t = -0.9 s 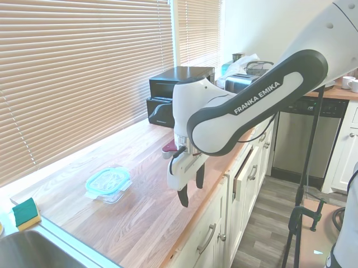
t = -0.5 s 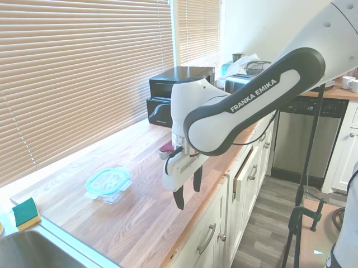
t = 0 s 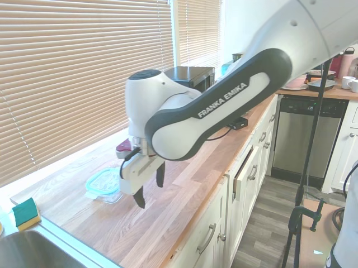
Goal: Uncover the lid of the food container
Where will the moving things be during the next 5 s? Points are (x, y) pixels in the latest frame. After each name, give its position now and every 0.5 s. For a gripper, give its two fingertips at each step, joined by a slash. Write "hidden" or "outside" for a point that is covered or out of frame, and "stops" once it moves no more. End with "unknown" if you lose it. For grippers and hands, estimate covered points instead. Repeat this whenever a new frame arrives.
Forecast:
robot gripper: (143, 208)/(160, 187) (97, 212)/(115, 188) (85, 209)/(105, 185) (89, 202)/(107, 181) (92, 196)/(103, 185) (94, 193)/(97, 190) (90, 185)/(93, 182) (86, 164)/(89, 161) (89, 151)/(92, 147) (95, 189)/(104, 177) (92, 203)/(106, 186)

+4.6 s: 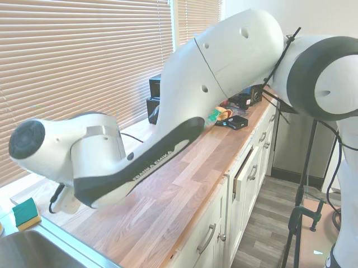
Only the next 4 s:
clear lid with turquoise rim: hidden hidden (109, 181) (109, 181) (108, 181) (108, 181) (103, 180) (104, 165) (118, 148)
robot gripper: (96, 198)/(106, 184) (91, 204)/(106, 186) (86, 209)/(105, 188) (87, 202)/(105, 184) (90, 199)/(100, 188) (93, 196)/(96, 192) (89, 191)/(91, 187) (90, 167)/(92, 163) (106, 141)/(109, 138)

